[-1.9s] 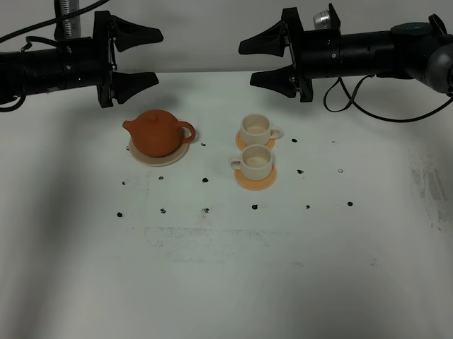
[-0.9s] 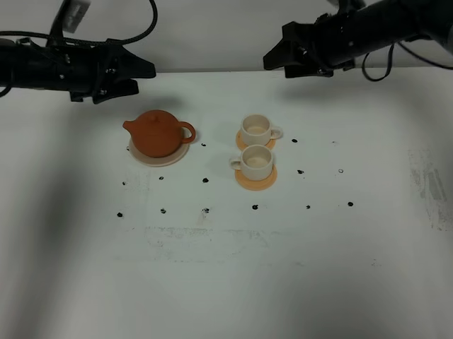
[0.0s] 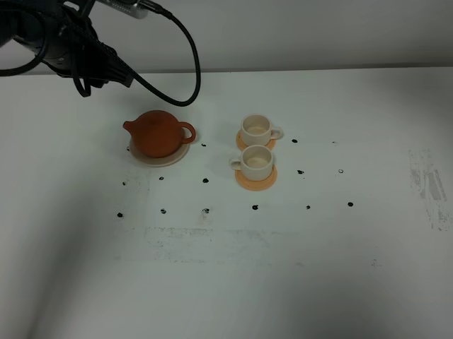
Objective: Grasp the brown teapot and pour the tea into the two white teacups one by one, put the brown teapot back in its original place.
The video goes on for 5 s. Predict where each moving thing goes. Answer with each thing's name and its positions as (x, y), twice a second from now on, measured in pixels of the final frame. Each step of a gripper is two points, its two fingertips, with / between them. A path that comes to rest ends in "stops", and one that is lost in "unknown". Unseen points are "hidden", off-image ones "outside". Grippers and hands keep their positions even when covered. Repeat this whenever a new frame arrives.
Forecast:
left gripper: (113, 57)/(88, 58) (140, 64)/(108, 58) (144, 71)/(113, 63) (154, 64)/(123, 54) (163, 56)/(133, 46) (180, 55)/(149, 43) (197, 55)/(167, 42) (213, 58)/(182, 44) (224, 69)/(194, 53) (206, 93)/(182, 75) (210, 117)/(190, 95)

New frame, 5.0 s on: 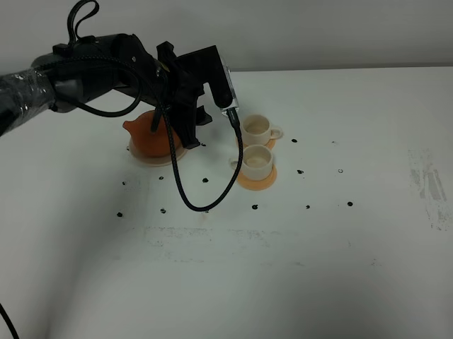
left gripper: (210, 119)/(190, 97) (205, 126)/(187, 104) (200, 133)/(184, 111) (200, 141)/(185, 118) (200, 148)/(186, 125) (196, 152)/(182, 128) (197, 145)/(182, 121) (206, 144)/(189, 121) (212, 151)/(194, 129) (206, 160)/(190, 137) (198, 168)/(183, 145)

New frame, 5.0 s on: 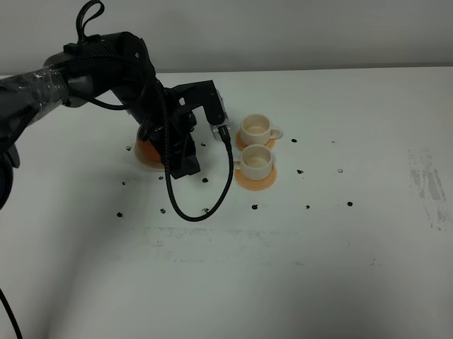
left gripper: (197, 169)/(182, 145) (186, 167)/(171, 143) (186, 164)/(170, 141) (201, 160)/(184, 138) (190, 181)/(179, 155) (188, 179)/(177, 154) (184, 179)/(175, 154) (183, 187)/(174, 161) (171, 190)/(161, 165) (162, 190)/(151, 165) (151, 190)/(139, 166)

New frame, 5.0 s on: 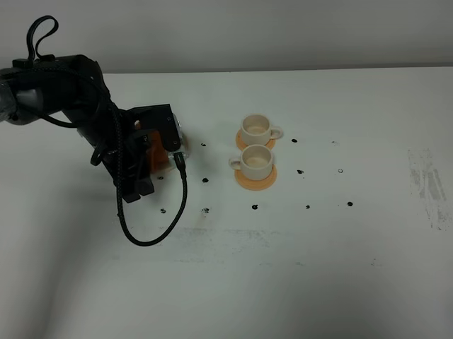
left gripper: (151, 190)/(139, 166) (142, 184)/(127, 161) (145, 173)/(124, 163) (146, 169)/(122, 163) (145, 169)/(123, 163) (145, 162)/(126, 159) (152, 161)/(133, 158) (156, 163)/(137, 161) (150, 163)/(137, 160) (144, 162)/(137, 160) (143, 153)/(138, 151)

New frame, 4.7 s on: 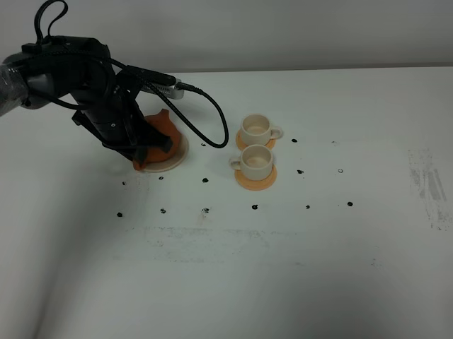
brown teapot: (156, 138) (161, 127) (172, 119) (193, 116) (209, 117) (215, 121) (215, 127) (216, 129) (217, 130) (220, 128) (223, 126)
left gripper: (142, 162)/(137, 160) (143, 148)/(139, 146) (149, 137)/(145, 134) (165, 130)/(162, 126) (181, 127)/(178, 123) (187, 125)/(185, 121) (187, 126)/(186, 122) (188, 125)/(188, 121) (190, 124)/(190, 119) (193, 120)/(194, 116) (196, 116)/(197, 112)

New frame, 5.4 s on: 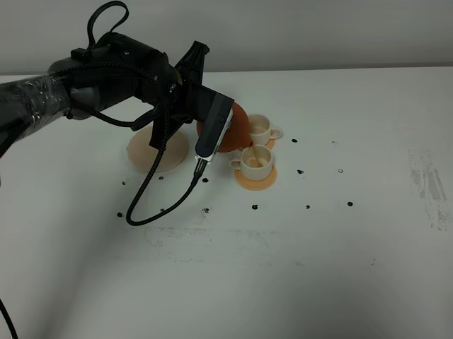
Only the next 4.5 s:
left gripper: (197, 115)/(198, 111) (197, 113)/(198, 109) (196, 111)/(197, 106) (196, 110)/(197, 106) (196, 109)/(197, 104) (195, 108)/(197, 104) (195, 108)/(197, 103) (196, 107)/(198, 103) stops

